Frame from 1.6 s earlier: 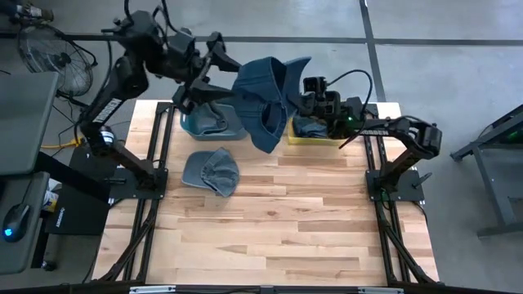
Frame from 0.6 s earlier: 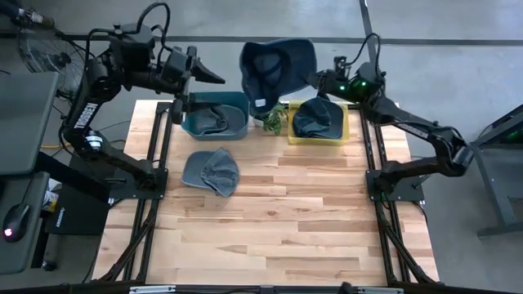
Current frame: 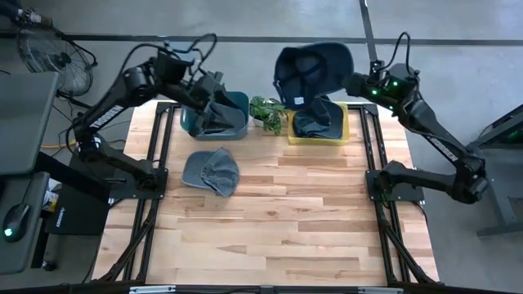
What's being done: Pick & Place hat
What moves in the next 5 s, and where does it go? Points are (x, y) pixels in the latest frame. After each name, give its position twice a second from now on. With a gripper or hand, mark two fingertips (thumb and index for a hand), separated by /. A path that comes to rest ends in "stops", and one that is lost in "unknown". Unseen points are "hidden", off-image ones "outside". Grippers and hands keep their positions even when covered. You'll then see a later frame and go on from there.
dark blue baseball cap: (311, 73) (316, 84) (319, 94) (316, 99) (317, 112) stops
robot's right gripper: (334, 74)/(334, 74) (345, 84)/(345, 84) (336, 96)/(336, 96) (333, 108)/(333, 108) (332, 121)/(332, 121) (331, 127)/(332, 127) (333, 126)/(334, 127) (330, 126)/(332, 128) (330, 125)/(333, 128) (334, 129)/(336, 132) (339, 125)/(343, 126)

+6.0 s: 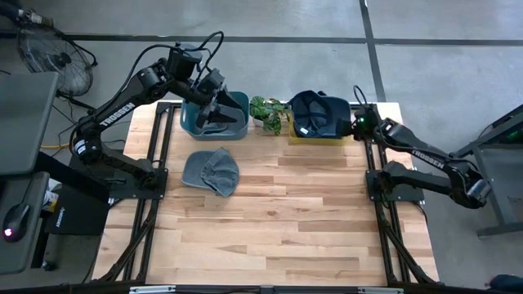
hand on the left: outside outside (480, 277)/(474, 281) (468, 282)/(459, 284) (471, 237)/(456, 247) (458, 213)/(448, 223) (444, 186)/(439, 196) (445, 132)/(440, 141) (449, 72)/(445, 78) (438, 69)/(435, 76) (428, 67)/(425, 74)
hand on the right: outside outside outside outside outside outside outside outside (456, 150)/(458, 160) (461, 143)/(464, 152) (467, 135)/(470, 144)
robot's left gripper: (241, 108)/(237, 121) (241, 107)/(237, 119) (241, 106)/(238, 119) (241, 107)/(238, 119) (240, 107)/(237, 119) (241, 109)/(239, 121) (243, 113)/(241, 124) (243, 112)/(241, 123) (243, 112)/(241, 123) (242, 113)/(241, 123) (231, 116)/(233, 126)
robot's right gripper: (340, 128)/(349, 131) (335, 120)/(336, 120) (302, 118)/(302, 118) (299, 113)/(301, 112) (311, 110)/(311, 110) (322, 116)/(322, 116) (322, 126)/(322, 126) (322, 131)/(322, 131) (324, 123)/(324, 123) (324, 119)/(324, 119) (328, 109)/(328, 109)

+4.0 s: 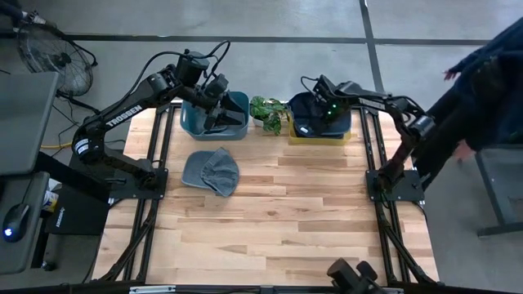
gray baseball cap: (212, 171) (212, 171) (212, 171) (212, 171) (212, 171) (212, 171) (212, 171) (212, 171) (212, 171) (219, 174) (226, 177)
hand on the left: (449, 72)/(445, 78) (438, 69)/(435, 76) (428, 67)/(425, 74) (437, 68)/(435, 74) outside outside outside outside outside outside outside
hand on the right: (456, 150)/(458, 160) (461, 143)/(464, 152) (467, 135)/(470, 144) (461, 129)/(465, 136) outside outside outside outside outside outside outside
robot's left gripper: (243, 112)/(241, 123) (242, 113)/(241, 123) (231, 116)/(233, 126) (226, 143)/(232, 150) (219, 166)/(231, 166) (208, 188)/(222, 183) (207, 196)/(220, 188) (206, 189)/(218, 180) (208, 190)/(220, 182) (212, 187)/(216, 185) (212, 188)/(212, 188)
robot's right gripper: (324, 123)/(324, 123) (324, 119)/(324, 119) (328, 109)/(328, 109) (332, 106)/(332, 106) (323, 97)/(323, 97) (321, 99)/(321, 99) (320, 101)/(320, 101) (320, 104)/(320, 104) stops

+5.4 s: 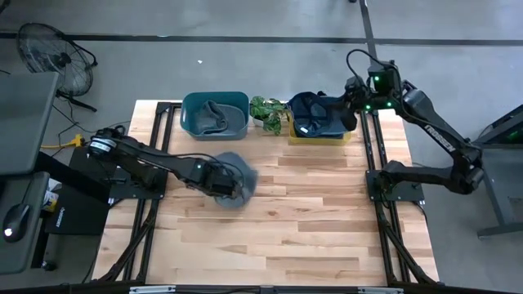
gray baseball cap: (231, 180) (247, 164) (262, 150) (262, 146) (261, 146) (261, 147) (261, 148) (261, 148) (260, 146) (263, 131) (265, 115)
robot's left gripper: (219, 189)/(219, 189) (229, 171)/(229, 172) (237, 150)/(237, 151) (237, 148)/(238, 148) (237, 148)/(237, 148) (237, 149)/(237, 149) (237, 149)/(237, 150) (237, 149)/(237, 150) (237, 149)/(238, 150) (235, 134)/(239, 143) (218, 108)/(230, 121)
robot's right gripper: (326, 105)/(326, 105) (327, 108)/(327, 108) (317, 108)/(315, 101) (292, 115)/(287, 106) (279, 126)/(274, 118) (275, 119)/(272, 110) (274, 132)/(269, 123) (273, 128)/(271, 125) (272, 128)/(272, 128) (273, 120)/(273, 120) (276, 101)/(276, 100)

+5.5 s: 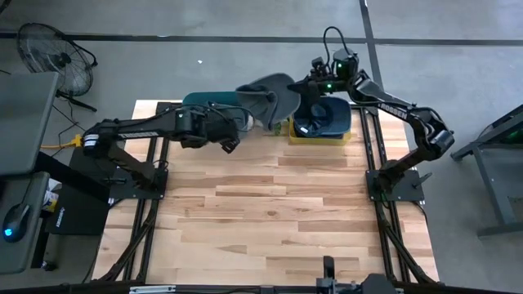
gray baseball cap: (268, 100) (263, 91) (260, 85) (258, 84) (255, 83) (252, 85) (249, 89) (237, 93) (222, 97) (219, 95) (218, 85)
robot's left gripper: (216, 116)/(227, 127) (225, 112)/(234, 118) (233, 94)/(237, 96) (239, 89)/(240, 92) (238, 84)/(238, 86) (237, 85)/(238, 85) (237, 84)/(238, 85) (237, 85)/(237, 85) (231, 84)/(231, 84) (218, 81)/(218, 81) (218, 69)/(218, 69)
robot's right gripper: (287, 87)/(287, 87) (286, 81)/(286, 81) (285, 73)/(285, 73) (285, 72)/(285, 72) (280, 73)/(280, 73) (275, 78)/(275, 78) (275, 78)/(275, 78) (275, 80)/(275, 79) (288, 77)/(288, 74) (305, 86)/(308, 82) (297, 107)/(298, 98)

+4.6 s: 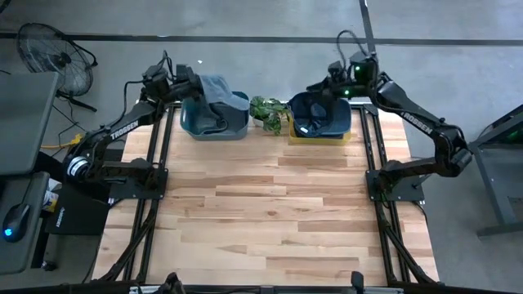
gray baseball cap: (219, 94) (218, 82) (223, 82) (226, 79) (232, 87) (235, 93) (237, 94) (243, 92) (255, 86) (266, 74) (270, 61)
robot's left gripper: (219, 79)/(219, 79) (218, 66)/(218, 66) (224, 66)/(224, 66) (226, 63)/(226, 63) (230, 71)/(230, 71) (234, 77)/(234, 77) (236, 79)/(236, 79) (238, 87)/(238, 87) (232, 78)/(232, 82) (233, 86)/(234, 92) (238, 92)/(238, 99)
robot's right gripper: (304, 93)/(306, 88) (296, 111)/(297, 102) (293, 107)/(296, 95) (287, 106)/(292, 95) (267, 110)/(272, 98) (262, 107)/(267, 95) (260, 105)/(263, 99) (262, 102)/(262, 102) (279, 95)/(280, 95) (285, 93)/(285, 93) (284, 84)/(284, 84)

